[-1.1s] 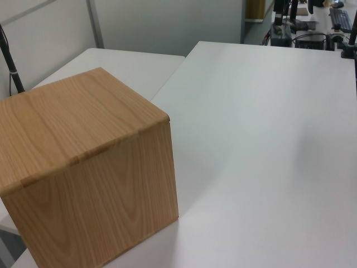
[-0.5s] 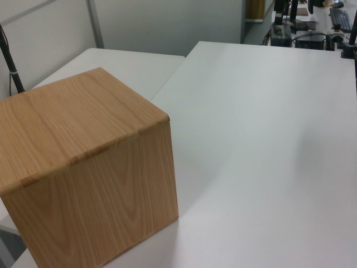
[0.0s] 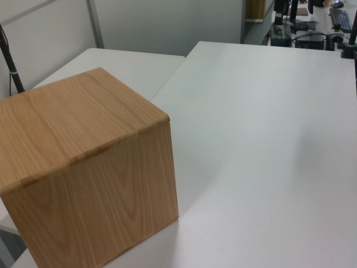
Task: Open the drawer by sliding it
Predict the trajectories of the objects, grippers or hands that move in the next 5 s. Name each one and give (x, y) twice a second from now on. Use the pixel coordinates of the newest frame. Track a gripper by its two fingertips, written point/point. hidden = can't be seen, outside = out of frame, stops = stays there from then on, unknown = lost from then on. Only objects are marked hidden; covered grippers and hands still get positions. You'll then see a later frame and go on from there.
wooden drawer: hidden hidden hidden hidden hidden hidden hidden hidden hidden (105, 134) (125, 124)
gripper: (284, 15)/(278, 25) (281, 18)/(284, 28) (280, 24)/(287, 33) (249, 58)/(239, 64) (193, 94)/(171, 88) (155, 105)/(140, 97) (142, 108)/(136, 105) (138, 113)/(134, 110) (138, 112)/(134, 110) (143, 109)/(140, 107) (165, 100)/(161, 99)

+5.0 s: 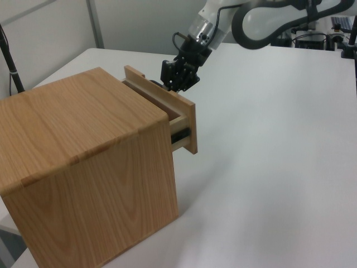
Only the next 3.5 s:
wooden drawer: (127, 123) (145, 114) (167, 105) (176, 101) (179, 99) stops
wooden cabinet: (89, 164) (89, 164) (89, 164) (91, 163) (94, 162) stops
gripper: (166, 99)/(162, 98) (183, 91)/(180, 91) (205, 82)/(202, 82) (215, 79)/(212, 80) (217, 76)/(214, 76) (234, 58)/(222, 59) (266, 24)/(253, 26) (284, 7)/(275, 15)

